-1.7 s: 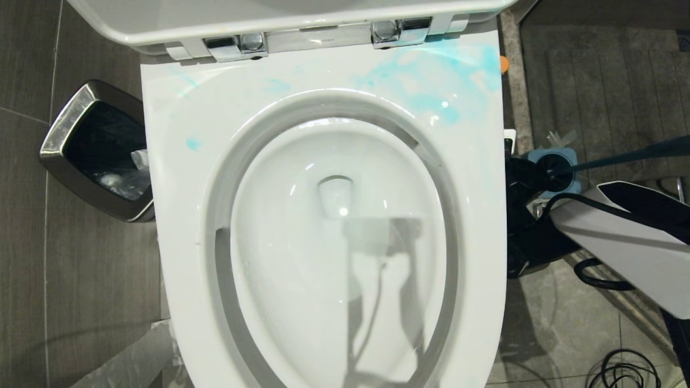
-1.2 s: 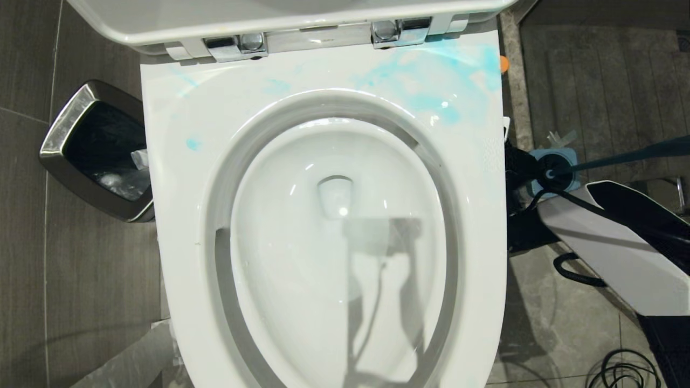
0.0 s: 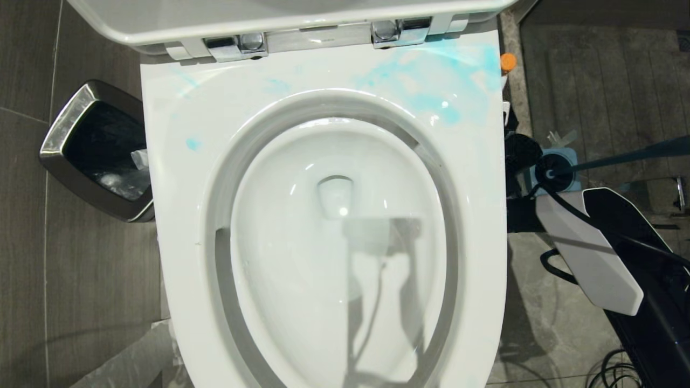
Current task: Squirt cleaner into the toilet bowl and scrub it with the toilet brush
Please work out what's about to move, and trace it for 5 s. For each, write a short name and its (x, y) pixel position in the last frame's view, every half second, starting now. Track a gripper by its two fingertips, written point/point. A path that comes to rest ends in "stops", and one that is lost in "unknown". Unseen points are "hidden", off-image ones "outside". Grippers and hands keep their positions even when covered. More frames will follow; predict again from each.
robot's right gripper: (454, 107)/(502, 106) (452, 105)/(500, 103) (462, 106)/(485, 105) (453, 128)/(470, 128) (456, 130)/(457, 130) (450, 106)/(451, 106) (445, 98)/(445, 98) (448, 93)/(449, 93) (462, 96)/(463, 96) (475, 104)/(475, 104) (466, 134)/(467, 134)

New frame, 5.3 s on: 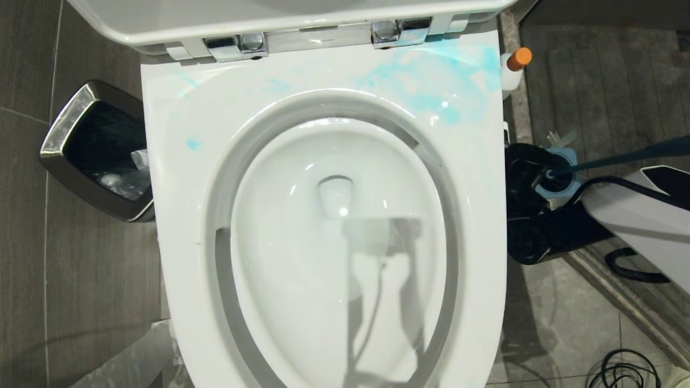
robot's right gripper: (465, 149)/(466, 149) (466, 144)/(493, 142) (469, 144)/(511, 141) (464, 123)/(510, 119) (460, 115)/(508, 108) (461, 108)/(510, 99) (459, 100)/(509, 92) (458, 103)/(507, 96) (466, 101)/(498, 97) (469, 103)/(491, 100) (460, 108)/(480, 107)

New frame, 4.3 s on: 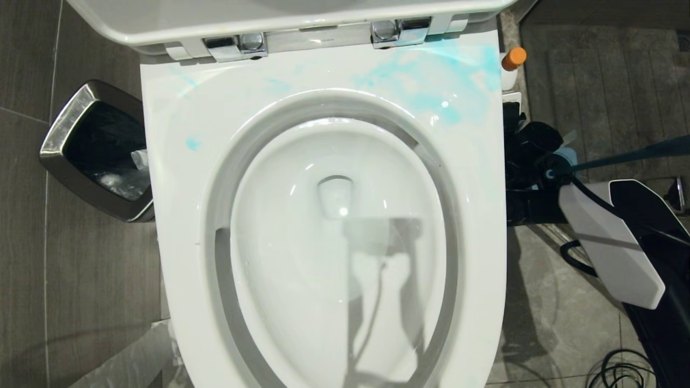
white cleaner bottle with orange cap: (483, 105) (478, 108) (473, 111) (470, 118) (468, 126) hidden hidden hidden hidden hidden hidden
robot's right gripper: (470, 102)/(492, 99) (465, 105)/(485, 104) (453, 115)/(472, 116) (454, 122)/(473, 122) (449, 137)/(468, 137) (442, 150)/(474, 148) (441, 139)/(483, 134) (434, 128)/(479, 119) (431, 128)/(478, 117) (433, 124)/(480, 112) (432, 121)/(479, 108)

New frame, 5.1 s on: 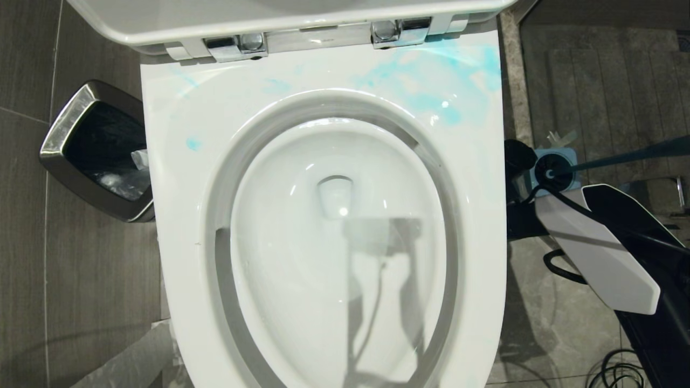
white cleaner bottle with orange cap: hidden hidden hidden hidden (469, 119) (490, 101) (526, 68) (552, 60) (574, 56) (590, 49) (605, 45)
robot's right gripper: (431, 121)/(479, 109) (429, 127)/(476, 114) (430, 123)/(466, 112) (437, 123)/(459, 116) (457, 108)/(480, 103) (475, 94)/(500, 92) (495, 76)/(522, 75) (532, 63)/(564, 58) (573, 42)/(611, 36) (595, 29)/(635, 24) (621, 18)/(664, 13)

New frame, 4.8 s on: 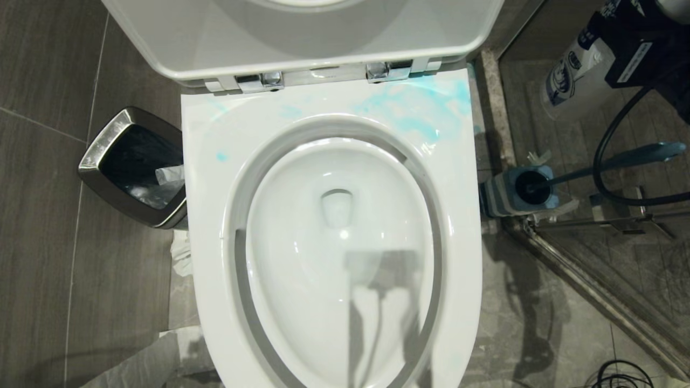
white cleaner bottle with orange cap: (598, 43) (611, 50) (593, 65) (548, 83) (504, 78) (452, 104) (416, 124) (423, 133) (421, 133) (413, 124) (404, 116)
robot's right gripper: (610, 23)/(652, 18) (632, 15)/(677, 8) (594, 46)/(635, 39) (531, 92)/(569, 75) (483, 100)/(515, 68) (451, 129)/(470, 93) (433, 145)/(440, 106) (453, 145)/(447, 108) (464, 135)/(450, 101) (466, 125)/(446, 93) (444, 115)/(422, 84)

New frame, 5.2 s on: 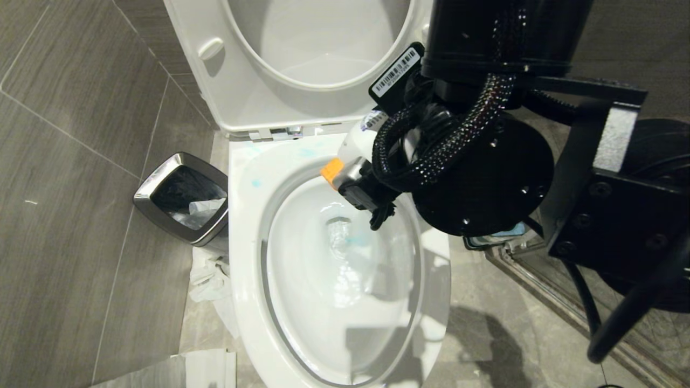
white cleaner bottle with orange cap: (401, 113) (403, 111) (404, 109) (403, 108) (393, 111) (387, 107) (397, 80) (413, 55) (447, 56) (469, 49) (473, 37)
robot's right gripper: (435, 113)/(412, 83) (431, 102)/(409, 72) (440, 98)/(418, 70) (438, 113)/(415, 84) (424, 123)/(403, 93) (430, 112)/(418, 76) (448, 112)/(459, 68) (442, 113)/(467, 69) (490, 100)/(508, 59) (542, 62)/(537, 13) (509, 30)/outside

